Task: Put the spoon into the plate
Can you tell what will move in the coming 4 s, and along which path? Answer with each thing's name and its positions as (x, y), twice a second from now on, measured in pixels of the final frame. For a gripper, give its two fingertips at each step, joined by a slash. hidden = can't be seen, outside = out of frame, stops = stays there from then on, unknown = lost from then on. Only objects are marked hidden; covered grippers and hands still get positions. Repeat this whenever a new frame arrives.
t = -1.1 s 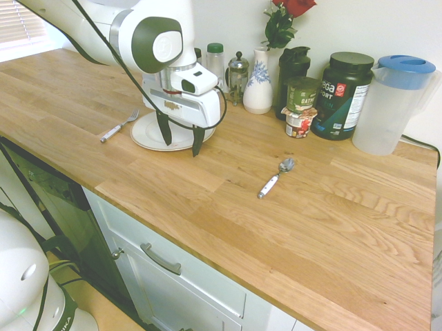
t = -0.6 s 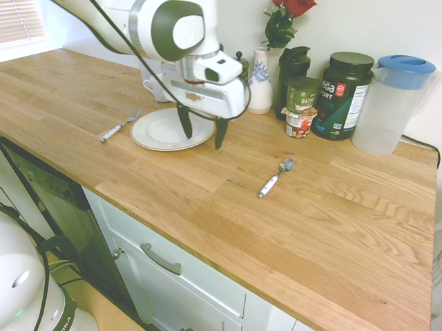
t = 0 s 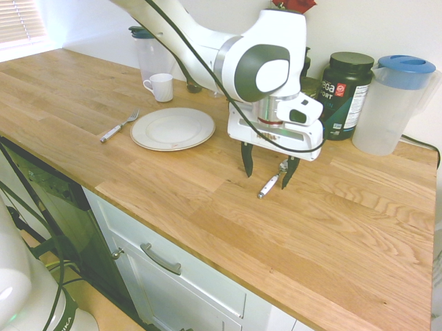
spoon with white handle: (276, 178) (276, 178) (274, 177) (270, 175) (264, 155) (225, 117) (180, 105) (175, 115) (170, 125)
gripper: (284, 186)/(254, 175) (283, 185)/(253, 173) (275, 183)/(257, 176) (268, 180)/(262, 178) (269, 165)/(268, 164) (215, 110)/(214, 110) (178, 114)/(177, 114) (169, 125)/(168, 124) (168, 127)/(167, 127)

